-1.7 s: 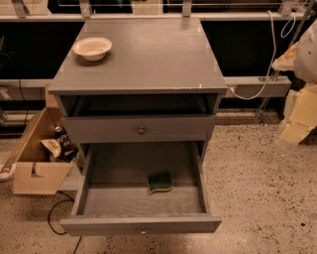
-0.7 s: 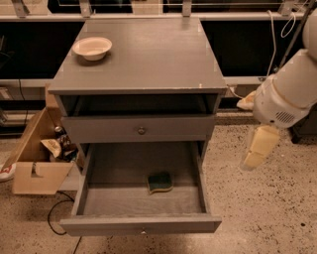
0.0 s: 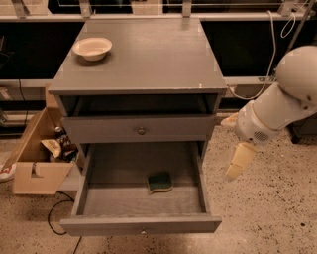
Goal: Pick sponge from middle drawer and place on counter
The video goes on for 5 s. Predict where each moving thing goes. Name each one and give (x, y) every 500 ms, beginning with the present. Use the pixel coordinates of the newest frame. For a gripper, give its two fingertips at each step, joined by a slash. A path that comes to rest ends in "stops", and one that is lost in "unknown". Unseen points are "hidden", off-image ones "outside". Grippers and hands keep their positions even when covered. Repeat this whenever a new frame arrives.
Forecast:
green and yellow sponge: (160, 183) (160, 183) (160, 183) (160, 183) (160, 183) (160, 183) (160, 183) (160, 183) (160, 185) (163, 184) (167, 180)
robot gripper: (228, 179)/(221, 123) (206, 194)/(203, 145) (184, 198)/(188, 155) (163, 198)/(172, 159) (155, 197)/(167, 159) (154, 197)/(162, 160) (155, 198)/(161, 163) (157, 198)/(161, 168) (159, 192)/(162, 175) (162, 191)/(165, 174) (167, 188)/(169, 171)

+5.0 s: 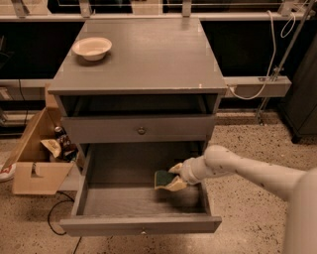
green and yellow sponge: (167, 180) (178, 165) (182, 160) (185, 138) (183, 110) (181, 87) (182, 79) (181, 67) (183, 47) (184, 41) (185, 40)
robot gripper: (167, 188)/(169, 171) (177, 174)/(179, 155) (180, 169)/(183, 150) (183, 149)/(186, 127) (181, 122)/(184, 98) (177, 100)/(182, 75) (178, 92)/(182, 66) (178, 80)/(183, 56) (179, 59)/(186, 37) (182, 52)/(189, 31) (184, 50)/(191, 31)

